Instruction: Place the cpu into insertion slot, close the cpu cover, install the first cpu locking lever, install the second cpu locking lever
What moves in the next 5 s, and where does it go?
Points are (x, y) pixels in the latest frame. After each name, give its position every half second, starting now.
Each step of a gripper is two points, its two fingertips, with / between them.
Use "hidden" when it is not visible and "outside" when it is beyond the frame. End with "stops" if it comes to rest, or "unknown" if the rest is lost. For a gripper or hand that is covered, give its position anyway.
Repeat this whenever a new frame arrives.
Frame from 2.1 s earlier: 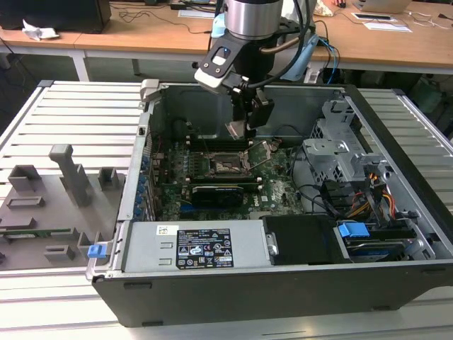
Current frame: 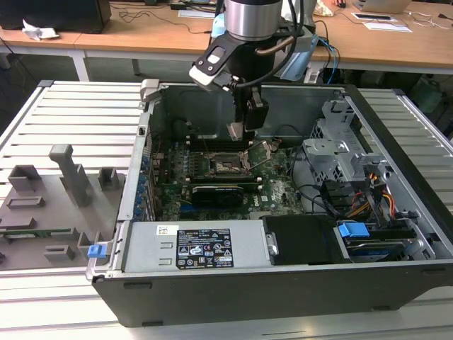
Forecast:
silver square CPU chip: (241, 130) (240, 132) (240, 134) (240, 136) (240, 138) (239, 139) stops
gripper: (247, 140)/(241, 125) (246, 141)/(242, 126) (246, 142)/(242, 127) (245, 146)/(242, 130) (244, 147)/(242, 132) (244, 148)/(242, 133) stops

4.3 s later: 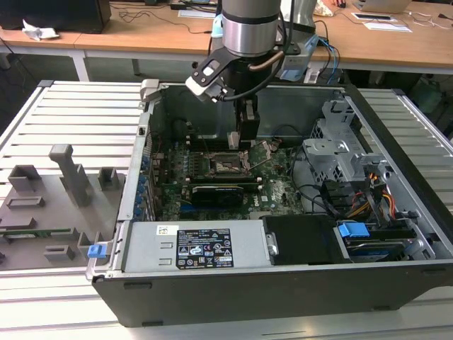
silver square CPU chip: (239, 140) (239, 141) (239, 142) (238, 144) (238, 144) (238, 145) (238, 146) (238, 147) (238, 148) stops
gripper: (244, 150)/(241, 134) (244, 150)/(241, 135) (243, 151)/(240, 137) (243, 153)/(240, 138) (242, 154)/(240, 139) (242, 155)/(240, 140) (242, 155)/(240, 140) (242, 156)/(240, 141) (242, 157)/(240, 142) (242, 158)/(239, 143) (240, 161)/(239, 146)

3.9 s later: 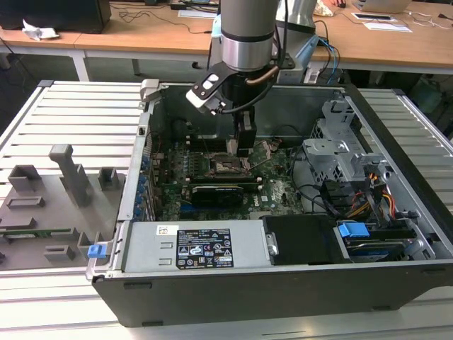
silver square CPU chip: (238, 147) (237, 149) (237, 150) (236, 152) (235, 153) (234, 155) (232, 156) (231, 157) (229, 158) stops
gripper: (242, 157)/(240, 142) (242, 158)/(240, 143) (241, 160)/(239, 146) (240, 161)/(238, 146) (238, 163)/(237, 148) (237, 164)/(236, 150) (234, 165)/(233, 150) (232, 166)/(231, 151) (230, 167)/(229, 153) stops

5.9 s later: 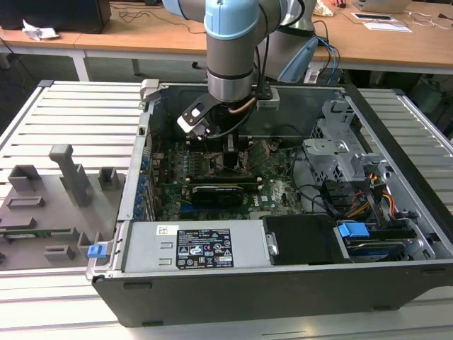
gripper: (229, 171)/(228, 157) (229, 171)/(228, 157) (229, 172)/(228, 157) (229, 172)/(228, 157) (229, 172)/(228, 156) (229, 171)/(228, 155) (229, 168)/(228, 157) (229, 163)/(228, 161) stops

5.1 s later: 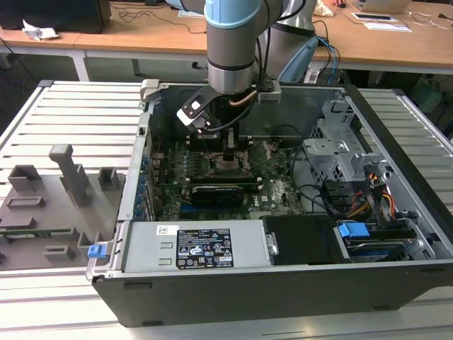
gripper: (229, 160)/(229, 160) (229, 159)/(229, 158) (229, 153)/(229, 153) (230, 151)/(230, 151) (230, 147)/(230, 147) (230, 145)/(230, 144) (230, 141)/(230, 141) (230, 138)/(230, 138) (231, 133)/(231, 133) (231, 130)/(231, 130) (236, 130)/(236, 130)

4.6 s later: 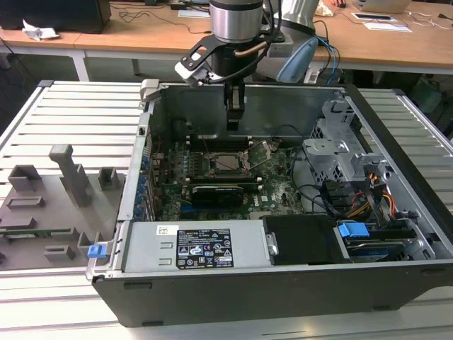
gripper: (232, 130)/(232, 130) (237, 130)/(237, 130) (240, 131)/(240, 130) (244, 131)/(244, 130) (246, 131)/(246, 130) (249, 131)/(249, 130) (251, 130)/(251, 130) (253, 131)/(253, 130) (254, 131)/(254, 131) (253, 132)/(253, 132) (253, 135)/(253, 135)

